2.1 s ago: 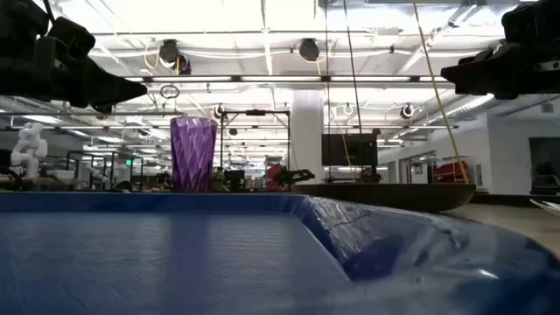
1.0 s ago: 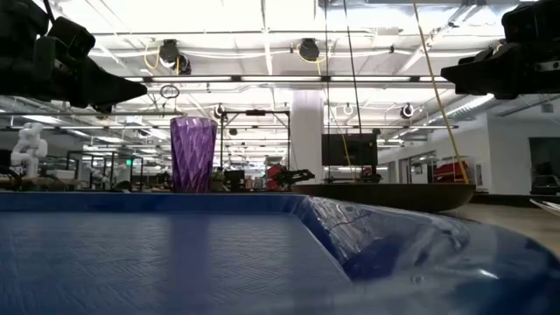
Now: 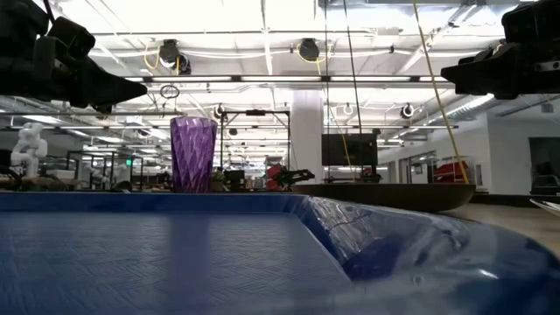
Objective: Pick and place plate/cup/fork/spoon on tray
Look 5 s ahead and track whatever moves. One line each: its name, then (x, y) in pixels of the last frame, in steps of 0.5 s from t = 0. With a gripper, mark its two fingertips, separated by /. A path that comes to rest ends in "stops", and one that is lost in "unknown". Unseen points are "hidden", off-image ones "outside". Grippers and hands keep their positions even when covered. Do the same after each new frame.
robot's left gripper: (147, 90)/(146, 89) (147, 90)/(146, 89) (147, 90)/(146, 89) (147, 90)/(146, 89) (147, 90)/(146, 89) (147, 90)/(146, 89) (147, 90)/(146, 89) (147, 89)/(146, 87) (148, 71)/(147, 69) (149, 35)/(148, 32) (178, 13)/(177, 11)
robot's right gripper: (447, 84)/(447, 84) (447, 84)/(447, 84) (447, 84)/(447, 84) (447, 84)/(447, 84) (442, 53)/(442, 53) outside outside outside outside (341, 20)/(341, 20) (343, 62)/(343, 62)

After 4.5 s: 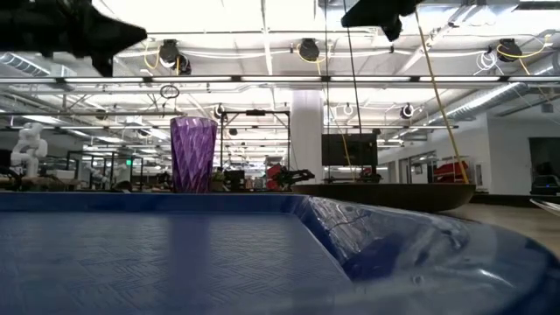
purple faceted cup: (193, 156) (193, 156) (193, 156) (193, 156) (193, 156) (185, 156) (167, 137) (104, 109) (29, 80) (5, 58) hidden
robot's left gripper: (149, 35)/(148, 32) (178, 13)/(177, 11) (206, 66)/(205, 63) (206, 113)/(207, 114) (190, 122)/(192, 121) (190, 131)/(189, 131) (175, 115)/(175, 115) (118, 40)/(118, 39) (13, 12)/(13, 11) outside outside
robot's right gripper: (341, 20)/(341, 20) (343, 62)/(343, 62) (347, 73)/(347, 73) (347, 73)/(347, 73) (339, 55)/(339, 55) (338, 53)/(338, 53) (339, 54)/(339, 54) (337, 48)/(337, 48) (334, 38)/(334, 38) (333, 33)/(333, 33) (333, 33)/(333, 33)

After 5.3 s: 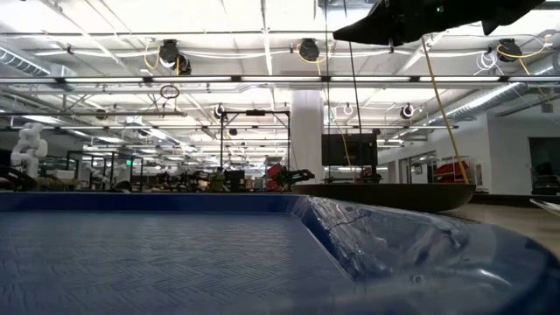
dark round plate: (383, 197) (383, 197) (383, 197) (383, 197) (383, 197) (383, 197) (383, 197) (383, 197) (371, 176) (326, 116) (242, 87)
robot's left gripper: outside outside outside (119, 2)/outside (175, 3)/outside (201, 45)/(202, 37) (208, 49)/(210, 41) (217, 59)/(218, 52) (223, 61)/(224, 56) (225, 27)/(224, 20) outside
robot's right gripper: (333, 33)/(333, 33) (333, 33)/(333, 33) (340, 40)/(340, 40) (366, 10)/(366, 10) (366, 36)/(366, 36) (384, 109)/(377, 110) (406, 168)/(396, 168) (422, 201)/(415, 198) (403, 165)/(403, 165) (360, 92)/(360, 92) (280, 63)/(280, 63)

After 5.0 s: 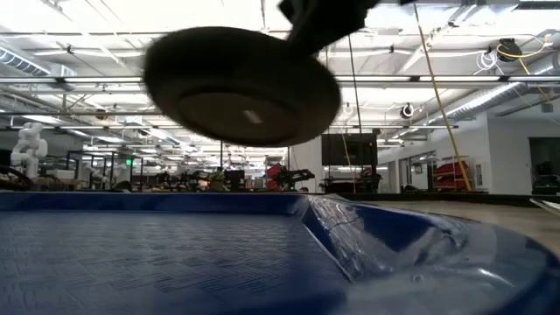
dark round plate: (242, 87) (124, 79) (79, 114) (63, 154) (62, 171) (63, 182) (63, 188) (63, 188) (63, 188) (63, 188) (70, 188)
robot's left gripper: outside outside outside outside outside outside outside outside outside outside (199, 7)/outside
robot's right gripper: (280, 63)/(280, 63) (187, 62)/(187, 62) (73, 66)/(73, 66) (7, 124)/(6, 122) (2, 109)/(4, 98) (150, 78)/(146, 84) (145, 148)/(146, 147) (129, 130)/(129, 129) (138, 142)/(139, 142) (140, 146)/(140, 145) (134, 146)/(135, 146)

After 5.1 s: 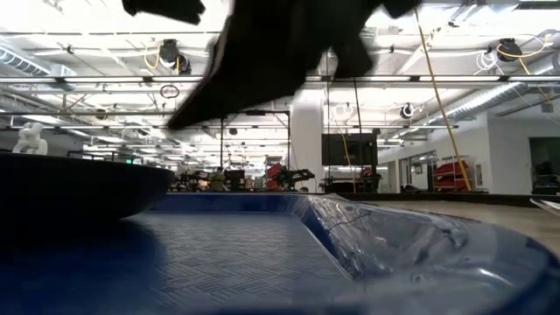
orange-handled fork: hidden hidden hidden hidden hidden hidden hidden (249, 75) (247, 38) (235, 60) (131, 138)
robot's left gripper: (202, 22)/(207, 12) (199, 122)/(206, 121) (185, 189)/(188, 192) (187, 195)/(187, 201) (181, 206)/(180, 211) (183, 208)/(183, 209) (210, 149)/(209, 149) (222, 90)/(221, 90) (245, 57)/(241, 59) (244, 113)/(239, 115) (211, 168)/(206, 170)
robot's right gripper: (163, 124)/(162, 124) (334, 31)/(332, 31) (389, 29)/(387, 30) (386, 36)/(385, 36) (386, 36)/(385, 36) (379, 18)/(377, 18) (377, 16)/(376, 17) (388, 38)/(387, 39) (403, 62)/(402, 63) (405, 63)/(403, 64) (393, 66)/(392, 67)

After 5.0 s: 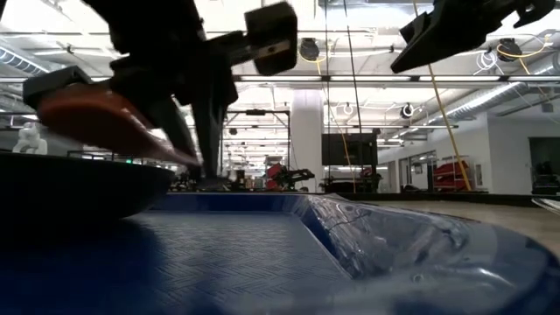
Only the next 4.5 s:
orange-handled fork: (131, 138) (138, 181) (145, 224) (150, 258) (150, 258) (148, 257) (144, 255) (141, 253) (146, 247) (153, 239)
robot's left gripper: (211, 168)/(206, 170) (201, 177)/(192, 181) (201, 179)/(190, 183) (240, 158)/(205, 173) (266, 34)/(254, 33) (200, 21)/(199, 17) stops
robot's right gripper: (393, 66)/(392, 67) (393, 68)/(392, 68) (393, 68)/(392, 68) (394, 68)/(392, 68) (368, 56)/(367, 58) (253, 104)/(253, 105) (197, 209)/(198, 209) (195, 213)/(196, 213) (169, 182)/(170, 183) (169, 210)/(170, 211)

